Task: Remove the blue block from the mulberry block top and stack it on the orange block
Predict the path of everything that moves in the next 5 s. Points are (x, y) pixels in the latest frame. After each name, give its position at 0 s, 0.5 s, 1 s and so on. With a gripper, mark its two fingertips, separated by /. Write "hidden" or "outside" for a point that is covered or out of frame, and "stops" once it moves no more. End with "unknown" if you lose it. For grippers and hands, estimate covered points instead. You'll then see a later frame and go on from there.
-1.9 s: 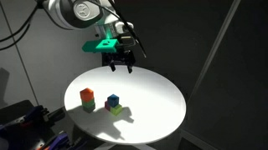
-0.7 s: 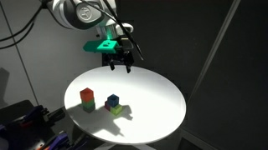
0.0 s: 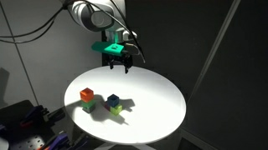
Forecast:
gripper: (126, 73)/(112, 69) (124, 75)/(111, 71) (123, 80)/(111, 75) (122, 83)/(111, 78) (122, 86)/(111, 81) (122, 89)/(112, 83) (122, 89)/(112, 83) (121, 91)/(110, 85) (121, 94)/(111, 88) (121, 96)/(111, 91) (120, 98)/(109, 92)

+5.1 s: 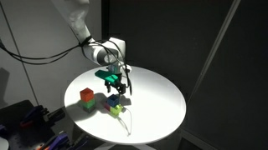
blue block: (113, 100) (113, 100) (113, 100) (113, 100) (113, 101) (114, 100) (114, 98) (114, 96) (114, 92) (110, 88) (105, 86)
gripper: (119, 98)/(109, 93) (119, 100)/(109, 94) (118, 101)/(108, 96) (118, 103)/(108, 97) (119, 103)/(110, 98) (117, 103)/(111, 100) (117, 102)/(112, 99) (118, 98)/(112, 95) (118, 93)/(112, 91) (115, 90)/(108, 87) (110, 87)/(103, 85)

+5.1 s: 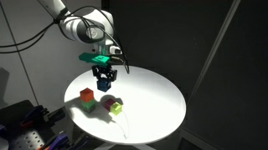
blue block: (104, 85) (99, 82) (95, 81) (90, 80) (87, 82) (85, 83) (84, 84) (84, 85) (84, 86) stops
gripper: (108, 86)/(101, 84) (103, 84)/(96, 81) (99, 83)/(92, 80) (94, 82)/(87, 80) (90, 84)/(84, 82) (88, 86)/(82, 84) (88, 86)/(81, 84) (88, 87)/(81, 85) (88, 88)/(81, 86) stops

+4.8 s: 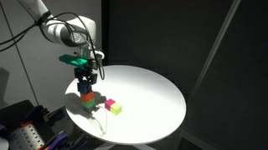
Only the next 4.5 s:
gripper: (88, 89)/(82, 87) (91, 89)/(81, 85) (92, 89)/(80, 84) (92, 88)/(80, 83) (92, 88)/(80, 83) (92, 87)/(80, 83) (92, 85)/(79, 81) (92, 82)/(79, 78) (92, 78)/(80, 73) (90, 73)/(78, 68)

